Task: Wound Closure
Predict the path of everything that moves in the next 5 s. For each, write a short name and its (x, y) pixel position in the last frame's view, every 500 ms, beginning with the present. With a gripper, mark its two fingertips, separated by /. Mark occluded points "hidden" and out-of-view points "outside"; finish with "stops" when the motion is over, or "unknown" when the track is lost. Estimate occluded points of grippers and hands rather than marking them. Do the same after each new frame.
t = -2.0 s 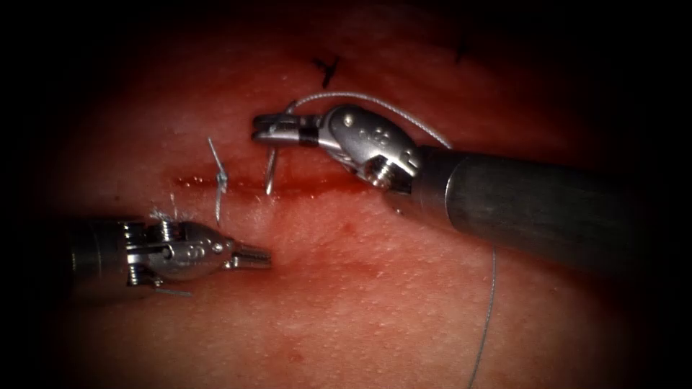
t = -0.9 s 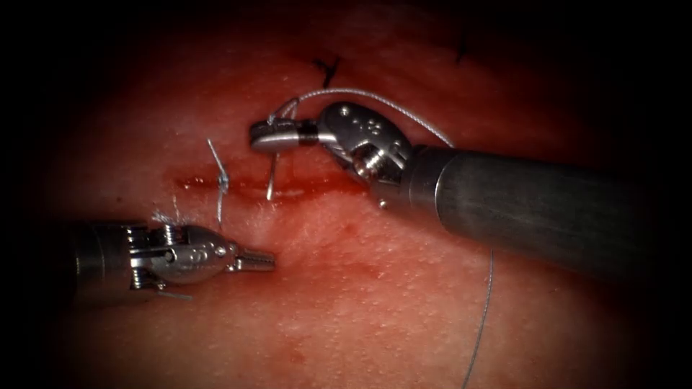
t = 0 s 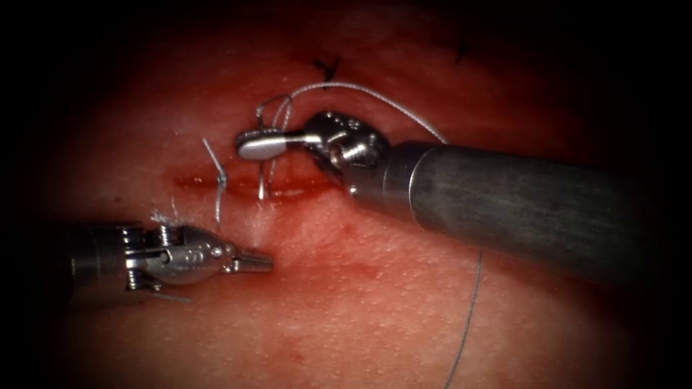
curved suture needle: (261, 161) (242, 179) (230, 196) (233, 204) (258, 187) (258, 180) (255, 193) (243, 238) (221, 292) (206, 292) (186, 247)
gray-blue suture thread: (387, 182) (379, 172) (374, 169) (377, 177) (389, 178) (389, 178) (389, 179) (390, 182) (394, 189) (393, 195) (381, 209)
left gripper: (272, 259)/(271, 269) (259, 262)/(258, 272) (245, 265)/(244, 275) (230, 265)/(229, 275) (227, 238)/(228, 272) (250, 215)/(253, 267) (266, 235)/(264, 253) (253, 261)/(246, 279) (218, 324)/(205, 343) (193, 341)/(180, 364) (187, 303)/(183, 330)
right gripper: (236, 139)/(239, 152) (216, 158)/(219, 169) (205, 178)/(208, 187) (226, 190)/(231, 201) (296, 162)/(312, 184) (300, 180)/(316, 208) (298, 189)/(312, 215) (295, 197)/(305, 219) (282, 204)/(290, 235) (250, 200)/(257, 250) (242, 204)/(243, 241)

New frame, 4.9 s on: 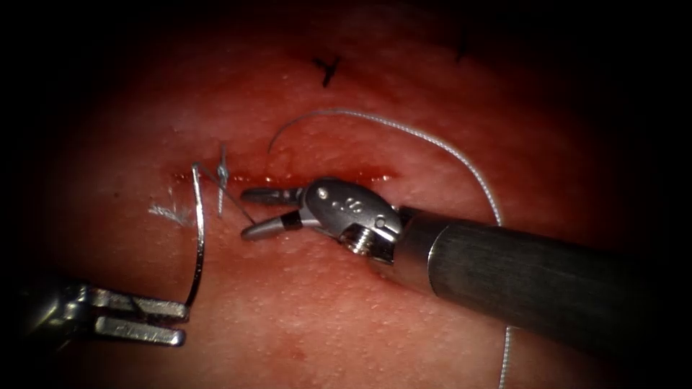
curved suture needle: (188, 254) (175, 199) (156, 154) (128, 127) (99, 99) (115, 106) (133, 119) (130, 122) (125, 121) (121, 116) (120, 116)
gray-blue suture thread: (387, 210) (344, 207) (314, 198) (304, 180) (294, 162) (291, 169) (288, 188) (269, 184) (254, 180) (247, 178) (245, 192)
left gripper: (188, 311)/(184, 338) (177, 250)/(176, 273) (150, 200)/(152, 221) (101, 169)/(105, 187) (52, 138)/(57, 152) (67, 146)/(74, 160) (90, 156)/(97, 175) (86, 160)/(95, 180) (80, 162)/(89, 181) (73, 160)/(81, 179) (71, 160)/(80, 179)
right gripper: (241, 196)/(242, 236) (251, 256)/(250, 279) (256, 278)/(253, 295) (256, 241)/(248, 271) (255, 203)/(242, 246) (237, 245)/(235, 256) (249, 298)/(245, 310) (271, 264)/(254, 311) (270, 221)/(245, 287) (245, 210)/(229, 252) (230, 295)/(227, 306)

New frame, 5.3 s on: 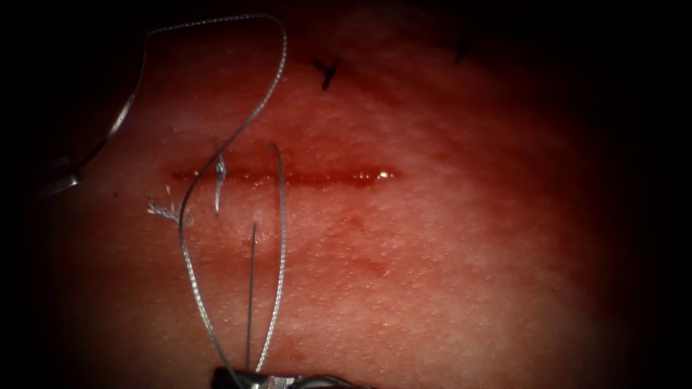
gray-blue suture thread: (243, 211) (234, 210) (224, 208) (216, 207) (222, 219) (222, 221) (213, 224) (204, 226) (199, 225) (196, 223) (195, 221)
right gripper: (215, 371)/(212, 383) (230, 321)/(221, 354) (245, 272)/(230, 325) (263, 228)/(244, 295) (283, 234)/(270, 263) (272, 212)/(252, 267) (253, 255)/(240, 292) (233, 298)/(228, 316) (233, 314)/(227, 343) (246, 312)/(234, 372) (267, 255)/(248, 333)

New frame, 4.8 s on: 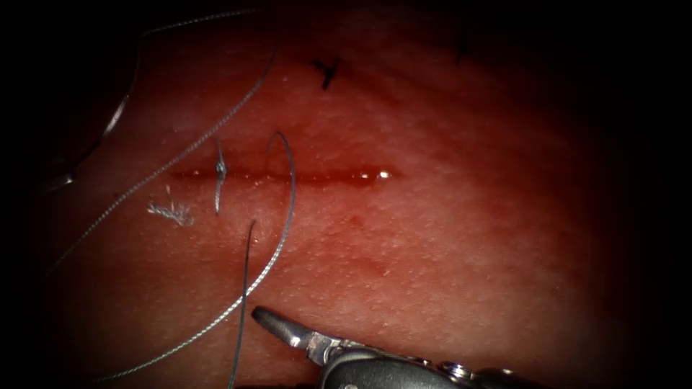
gray-blue suture thread: (195, 221) (195, 222) (197, 224) (203, 225) (203, 225) (205, 225) (207, 225) (210, 223) (206, 221) (239, 208) (263, 199)
right gripper: (254, 311)/(238, 388) (283, 177)/(260, 254) (270, 138)/(254, 204) (264, 202)/(257, 263) (259, 218)/(258, 227) (254, 232)/(252, 241) (248, 245)/(246, 256) (232, 330)/(231, 338) outside (353, 310)/(344, 386) (329, 286)/(321, 358)

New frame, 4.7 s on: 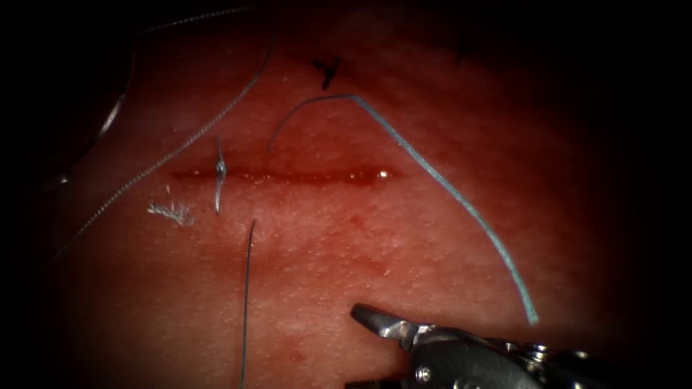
gray-blue suture thread: (264, 199) (263, 199) (262, 199) (254, 196) (218, 183) (206, 178) (208, 178) (209, 177) stops
right gripper: (353, 310)/(344, 386) (314, 270)/(306, 340) (275, 230)/(268, 295) (243, 212)/(237, 266) (237, 281)/(235, 305) (233, 354)/(233, 362) outside outside outside (268, 212)/(257, 274) (245, 214)/(240, 246)

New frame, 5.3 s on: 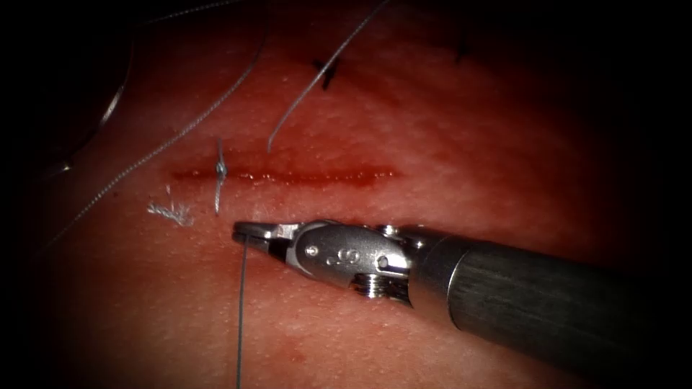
curved suture needle: (109, 107) (114, 100) (118, 93) (125, 95) (133, 99) stops
gray-blue suture thread: (212, 173) (204, 179) (196, 185) (197, 187) stops
left gripper: (65, 152)/(72, 168) (71, 145)/(78, 160) (78, 138)/(84, 152) (90, 129)/(96, 142) (105, 119)/(110, 131) (119, 129)/(130, 164) (133, 152)/(155, 226) (138, 180)/(158, 252) (161, 213)/(172, 278) (211, 268)/(214, 339) (247, 314)/(240, 388)
right gripper: (234, 226)/(232, 237) (225, 266)/(224, 277) (217, 306)/(215, 318) (236, 301)/(232, 333) (262, 284)/(255, 341) (285, 232)/(269, 292) (307, 156)/(276, 204) (271, 92)/(232, 132) (241, 102)/(237, 110) (302, 93)/(268, 138) (349, 118)/(321, 170)

